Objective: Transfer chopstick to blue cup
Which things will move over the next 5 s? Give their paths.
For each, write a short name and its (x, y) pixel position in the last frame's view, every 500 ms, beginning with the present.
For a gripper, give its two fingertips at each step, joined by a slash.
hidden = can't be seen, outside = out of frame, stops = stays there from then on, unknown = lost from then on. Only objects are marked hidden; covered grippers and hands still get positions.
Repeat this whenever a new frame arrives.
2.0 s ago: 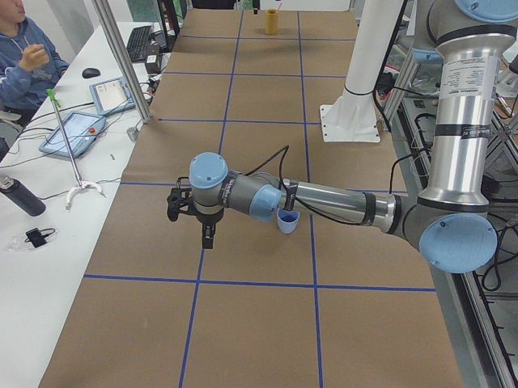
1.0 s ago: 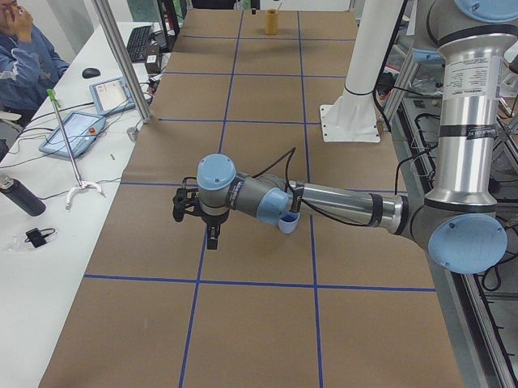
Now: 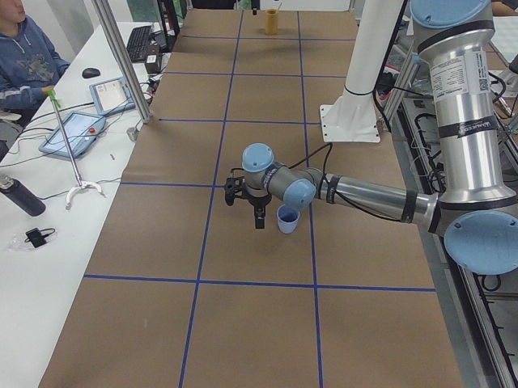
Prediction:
blue cup: (288, 220) (288, 220) (288, 220) (288, 220) (276, 183) (263, 144) (250, 105) (240, 101) (235, 107) (233, 112) (233, 112)
robot's left gripper: (259, 226)/(260, 203) (278, 234)/(279, 211) (285, 236)/(286, 214) (287, 238)/(288, 216) (284, 221)/(285, 219) (257, 159)/(257, 158) (251, 106)/(251, 105) (241, 103)/(241, 102) (237, 109)/(237, 108) (235, 110)/(235, 108) (234, 109)/(233, 97)

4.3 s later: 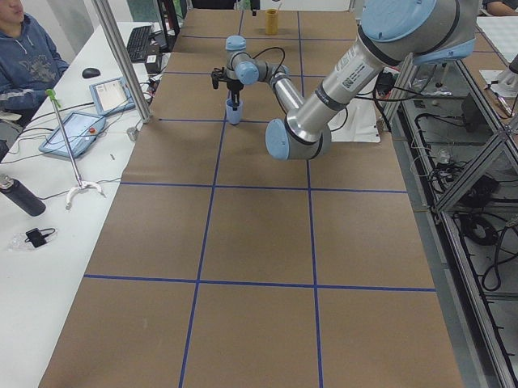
robot's left gripper: (235, 111)/(235, 110) (235, 106)/(234, 97) (229, 117)/(228, 101) stops
robot's right gripper: (256, 16)/(254, 11) (256, 16)/(255, 11) (263, 1)/outside outside outside (277, 6)/(282, 0) (278, 9)/(283, 3) (280, 9)/(281, 7) (280, 7)/(281, 7) (285, 4)/(285, 4) outside

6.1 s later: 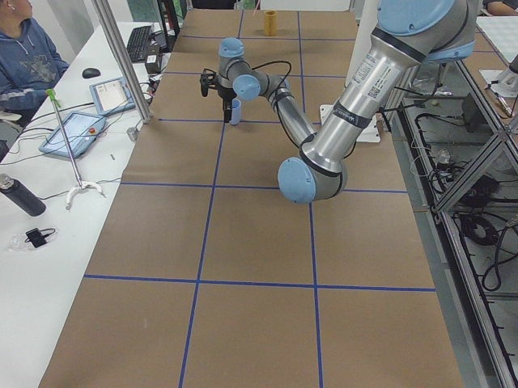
pink chopstick: (257, 1) (250, 28) (243, 52) (238, 67) (232, 81) (235, 94) stops
robot's left gripper: (226, 122)/(226, 106) (221, 131)/(222, 115) (211, 146)/(215, 129) (209, 159)/(214, 142) (210, 164)/(214, 147) (210, 171)/(214, 154) (205, 174)/(210, 157) (207, 193)/(211, 172) (216, 196)/(219, 175) (219, 180)/(222, 160) (216, 169)/(223, 149)
robot's right gripper: outside (251, 8)/(251, 7) (247, 36)/(248, 36) (241, 53)/(242, 53) (234, 65)/(235, 64) (230, 73)/(235, 70) (223, 47)/(231, 43) (227, 28)/(230, 22) (233, 27)/(234, 20) (235, 23)/(236, 16) (244, 19)/(246, 12)

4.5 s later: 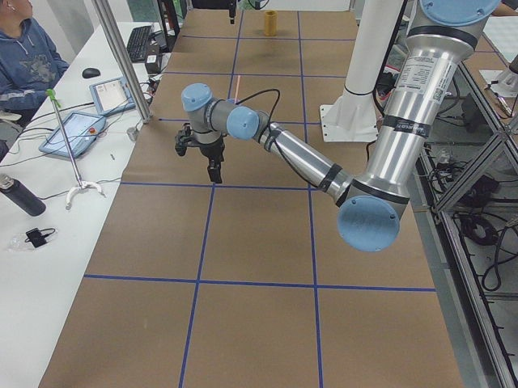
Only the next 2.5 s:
robot's left gripper: (219, 181)/(222, 161) (217, 169)/(223, 149) (213, 179)/(222, 160) (208, 193)/(219, 173) (205, 205)/(218, 185) (206, 211)/(217, 190)
robot's right gripper: (235, 24)/(236, 17) (243, 19)/(245, 12) (251, 17)/(252, 10) (255, 15)/(255, 8) (254, 14)/(254, 7) (251, 15)/(250, 7)

